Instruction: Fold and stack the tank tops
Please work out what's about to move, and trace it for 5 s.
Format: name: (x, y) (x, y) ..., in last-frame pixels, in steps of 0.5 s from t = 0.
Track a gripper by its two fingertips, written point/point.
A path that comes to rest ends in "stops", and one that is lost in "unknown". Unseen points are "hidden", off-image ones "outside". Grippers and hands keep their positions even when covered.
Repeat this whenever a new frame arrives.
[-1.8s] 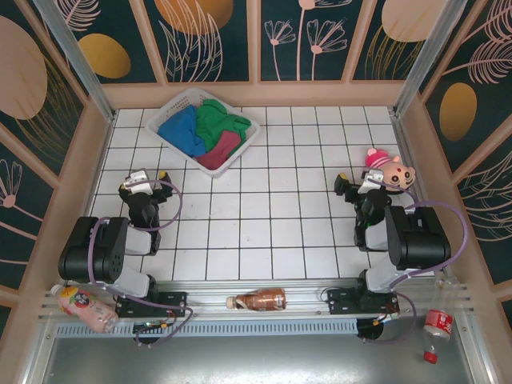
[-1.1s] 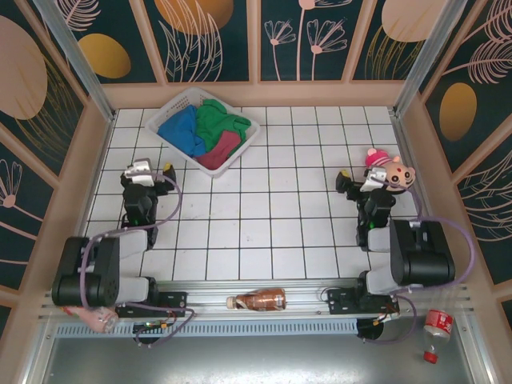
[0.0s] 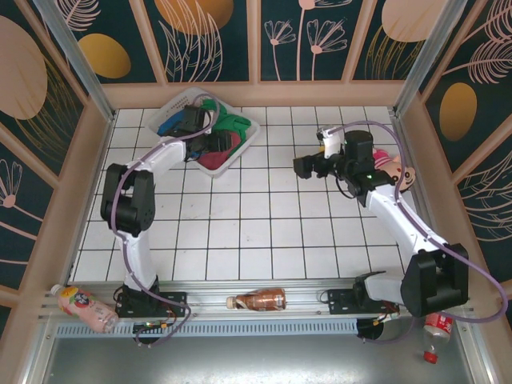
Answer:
red tank top: (219, 150) (218, 145) (215, 124) (239, 104) (278, 120) (282, 145) (286, 171) (295, 172) (303, 138) (296, 143) (288, 185)
robot's left gripper: (208, 142)/(227, 141) (227, 142)/(227, 142) (210, 87)/(210, 87) (237, 55)/(238, 55) (283, 48)/(284, 48) (291, 131)/(292, 131) (271, 150)/(272, 150) (263, 148)/(264, 148) (244, 72)/(245, 72) (230, 61)/(231, 61) (273, 120)/(275, 121)
robot's right gripper: (295, 160)/(318, 150) (294, 162)/(318, 152) (294, 163)/(318, 153) (293, 154)/(317, 145) (313, 157)/(338, 143) (305, 180)/(324, 173) (300, 184)/(315, 181) (312, 167)/(312, 167) (361, 108)/(362, 107) (386, 94)/(388, 93) (340, 145)/(342, 144)

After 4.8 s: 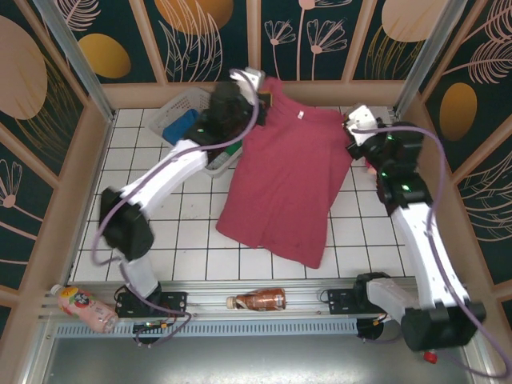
red tank top: (288, 182) (288, 188) (288, 194) (288, 194) (288, 194) (288, 194) (289, 193) (291, 186) (295, 168) (299, 150) (303, 138)
robot's left gripper: (265, 92)/(266, 92) (264, 123)/(280, 126) (238, 159)/(258, 160) (215, 196)/(233, 197) (220, 194)/(230, 195) (215, 209)/(226, 210) (216, 204)/(227, 205) (224, 198)/(230, 198) (231, 195)/(231, 195) (233, 125)/(233, 125) (242, 40)/(243, 40)
robot's right gripper: (349, 119)/(350, 119) (343, 147)/(357, 142) (308, 199)/(327, 201) (304, 248)/(325, 253) (306, 251)/(322, 255) (303, 253)/(319, 257) (305, 254)/(319, 258) (313, 256)/(318, 258) (315, 248)/(316, 249) (349, 159)/(350, 159) (400, 76)/(400, 76)

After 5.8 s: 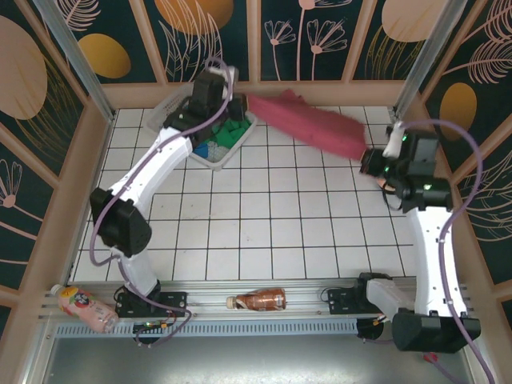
red tank top: (308, 126) (294, 193) (284, 195) (274, 196) (266, 198) (266, 198) (266, 198) (266, 198) (265, 196) (260, 191) (259, 190)
robot's left gripper: (242, 100)/(242, 100) (221, 198)/(222, 198) (198, 208)/(199, 208) (190, 193)/(198, 193) (204, 195)/(223, 192) (254, 238)/(272, 239) (269, 266)/(281, 270) (267, 267)/(272, 268) (266, 263)/(267, 263) (262, 243)/(263, 243) (249, 238)/(249, 238)
robot's right gripper: (366, 155)/(366, 155) (314, 262)/(314, 263) (300, 273)/(304, 274) (305, 208)/(317, 213) (348, 177)/(361, 181) (332, 175)/(343, 178) (324, 197)/(334, 200) (320, 199)/(329, 202) (319, 201)/(321, 202) (314, 185)/(314, 185) (297, 181)/(301, 182)

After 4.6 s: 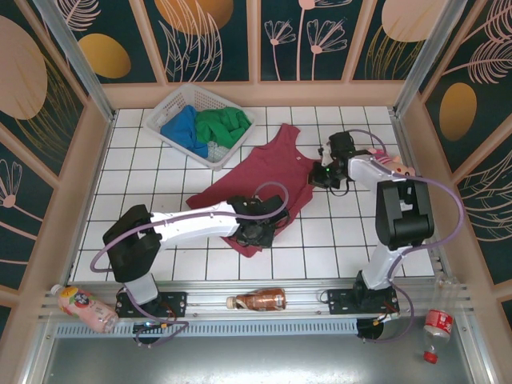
robot's left gripper: (260, 239)/(261, 239) (246, 239)/(247, 239) (244, 237)/(245, 237) (245, 237)/(246, 237) (254, 236)/(254, 236) (256, 235)/(256, 235) (246, 229)/(248, 229) (237, 228)/(245, 228) (215, 228)/(229, 229) (236, 213)/(253, 212) (248, 230)/(264, 230)
robot's right gripper: (310, 182)/(310, 183) (299, 178)/(305, 180) (307, 194)/(316, 197) (307, 194)/(309, 195) (317, 185)/(317, 185) (321, 187)/(321, 187) (312, 181)/(312, 181) (305, 183)/(308, 184) (314, 167)/(323, 169) (335, 158)/(345, 161) (337, 162)/(344, 165)

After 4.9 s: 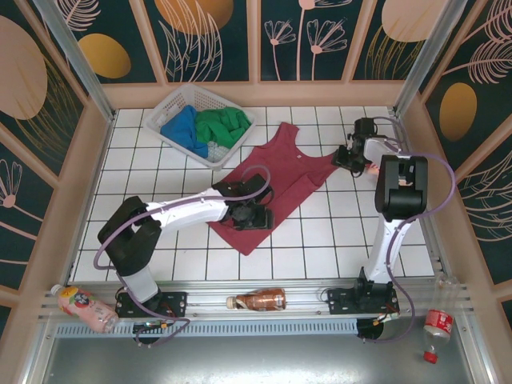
robot's left gripper: (252, 225)/(268, 224) (245, 235)/(262, 234) (240, 239)/(256, 239) (238, 240)/(254, 240) (239, 236)/(255, 236) (273, 203)/(291, 207) (296, 183)/(310, 191) (302, 184)/(308, 189) (303, 185)/(309, 189) (299, 183)/(304, 187) (297, 180)/(303, 184)
robot's right gripper: (335, 163)/(345, 167) (337, 159)/(338, 160) (331, 148)/(333, 149) (327, 153)/(332, 155) (329, 152)/(336, 154) (331, 169)/(340, 172) (332, 162)/(341, 167) (334, 161)/(343, 166) (332, 160)/(340, 165) (334, 160)/(337, 162) (334, 160)/(336, 162)

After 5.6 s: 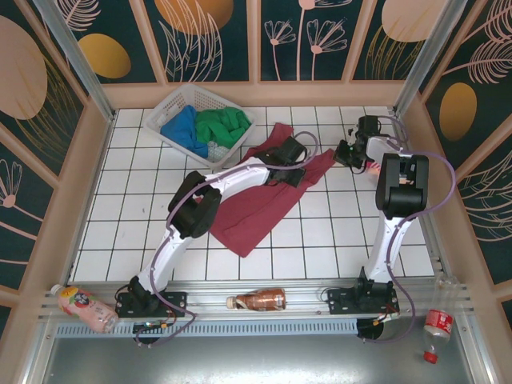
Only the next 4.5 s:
red tank top: (259, 189) (259, 187) (259, 187) (259, 187) (259, 187) (260, 190) (276, 204) (285, 215) stops
robot's left gripper: (297, 175)/(298, 176) (291, 168)/(293, 169) (282, 169)/(288, 172) (270, 170)/(284, 174) (255, 206)/(270, 207) (243, 225)/(258, 225) (257, 243)/(271, 245) (267, 243)/(284, 247) (214, 226)/(232, 226) (205, 225)/(219, 223)
robot's right gripper: (335, 159)/(336, 159) (331, 150)/(333, 151) (319, 148)/(323, 150) (321, 145)/(328, 148) (315, 140)/(320, 142) (305, 146)/(310, 149) (324, 160)/(329, 163) (341, 171)/(349, 174) (289, 156)/(299, 158) (272, 172)/(282, 172)

